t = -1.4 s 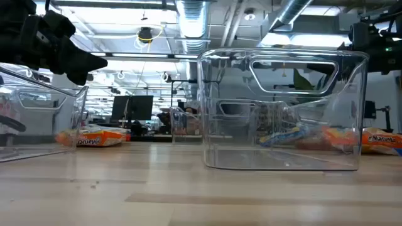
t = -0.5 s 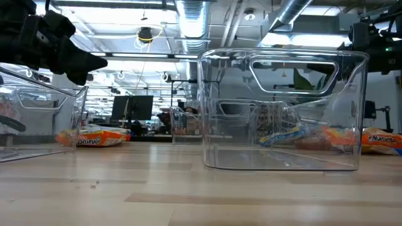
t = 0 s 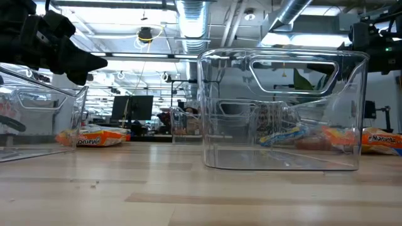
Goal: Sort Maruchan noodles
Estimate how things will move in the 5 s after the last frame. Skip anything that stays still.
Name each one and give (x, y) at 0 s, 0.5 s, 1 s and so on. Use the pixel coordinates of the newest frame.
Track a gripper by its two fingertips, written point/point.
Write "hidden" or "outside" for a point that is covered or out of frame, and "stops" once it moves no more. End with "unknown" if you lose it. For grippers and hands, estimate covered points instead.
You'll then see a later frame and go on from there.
robot's right gripper: (308, 68)/(308, 69) (308, 68)/(308, 69) (308, 68)/(308, 69) (308, 68)/(308, 69) (308, 68)/(308, 69) (308, 68)/(308, 69) (308, 68)/(308, 69) (308, 68)/(308, 69) (308, 64)/(308, 66) (302, 35)/(301, 42) (286, 85)/(289, 84)

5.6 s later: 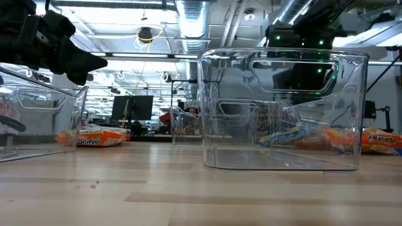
blue Maruchan noodle packet: (289, 136) (289, 136) (289, 121) (275, 97) (238, 97) (231, 110) (230, 127) (230, 137) stops
robot's right gripper: (305, 123)/(298, 115) (310, 133)/(300, 126) (303, 119)/(302, 118) (271, 57)/(271, 57) (239, 77)/(239, 77) (238, 82)/(241, 79) (305, 26)/(308, 42) outside outside outside outside

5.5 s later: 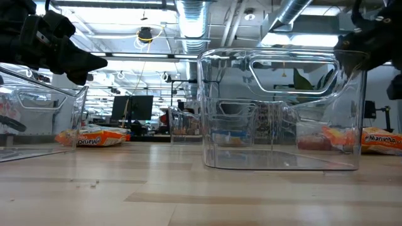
blue Maruchan noodle packet: hidden (399, 85) (278, 14) (222, 68) (194, 102) (200, 121) (200, 132) stops
clear plastic bin: (281, 110) (290, 108) stops
robot's left gripper: (105, 63)/(105, 63) (105, 63)/(105, 63) (105, 63)/(105, 63) (105, 63)/(105, 63) (105, 63)/(105, 63) (105, 63)/(105, 63) (105, 63)/(105, 63) (105, 63)/(105, 63) (105, 63)/(105, 63) (110, 53)/(110, 53) (97, 100)/(105, 99)
robot's right gripper: outside outside outside (213, 60)/(213, 60) (204, 89)/(205, 89) (203, 87)/(205, 88) (198, 74)/(208, 80) (244, 82)/(250, 86) (246, 42)/(249, 53) (236, 37)/(240, 47) (232, 48)/(237, 58)

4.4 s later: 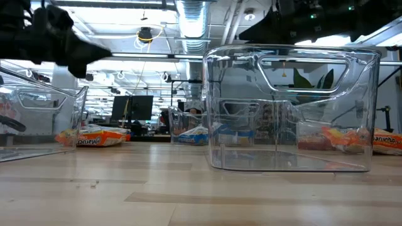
blue Maruchan noodle packet: (102, 132) (102, 132) (102, 132) (102, 132) (103, 132) (106, 131) (109, 127) (104, 134) stops
robot's left gripper: (109, 52)/(109, 52) (105, 94)/(110, 92) (85, 111)/(95, 112) (84, 118)/(94, 118) (85, 125)/(95, 126) (89, 129)/(93, 130) (104, 111)/(104, 111) (115, 82)/(115, 82) (114, 100)/(116, 100) (119, 117)/(125, 118) (117, 127)/(123, 127)
robot's right gripper: (238, 36)/(241, 47) (232, 47)/(237, 57) (232, 49)/(237, 58) (232, 48)/(237, 59) (232, 48)/(237, 59) (232, 48)/(237, 59) (233, 49)/(237, 59) stops

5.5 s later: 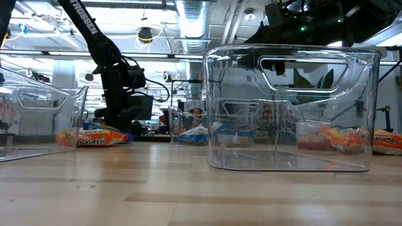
blue Maruchan noodle packet: (106, 132) (117, 117) (147, 88) (183, 94) (204, 106) (205, 120) stops
orange Maruchan noodle packet: (92, 138) (92, 138) (92, 138) (92, 138) (92, 138) (92, 138) (92, 138) (92, 138) (91, 137) (89, 135) (81, 118)
robot's left gripper: (113, 140)/(118, 140) (124, 116)/(124, 116) (154, 57)/(154, 57) (195, 65)/(195, 65) (202, 72)/(202, 72) (200, 69)/(204, 64) (164, 25)/(166, 16) (134, 69)/(135, 61) (123, 108)/(129, 106) (114, 135)/(119, 135) (113, 138)/(113, 138)

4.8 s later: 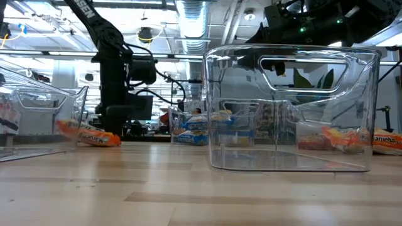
orange Maruchan noodle packet: (88, 134) (72, 94) (56, 54) (37, 29) (8, 65) (26, 137) stops
orange Maruchan noodle packet: (368, 141) (368, 141) (368, 141) (368, 141) (368, 141) (368, 141) (368, 141) (368, 141) (368, 141) (375, 139) (382, 137)
robot's left gripper: (110, 142)/(113, 144) (129, 104)/(129, 104) (127, 12)/(127, 12) outside (28, 51)/(27, 51) (73, 50)/(63, 47) (109, 19)/(102, 12) (132, 32)/(126, 24) (129, 38)/(125, 29) stops
robot's right gripper: (233, 53)/(238, 63) (233, 53)/(238, 63) (233, 53)/(238, 63) (233, 53)/(238, 63) (233, 53)/(238, 63) (233, 51)/(239, 62) (245, 52)/(255, 56) (316, 94)/(328, 93) (324, 122)/(340, 120) (337, 145)/(351, 138) (351, 139)/(351, 138)

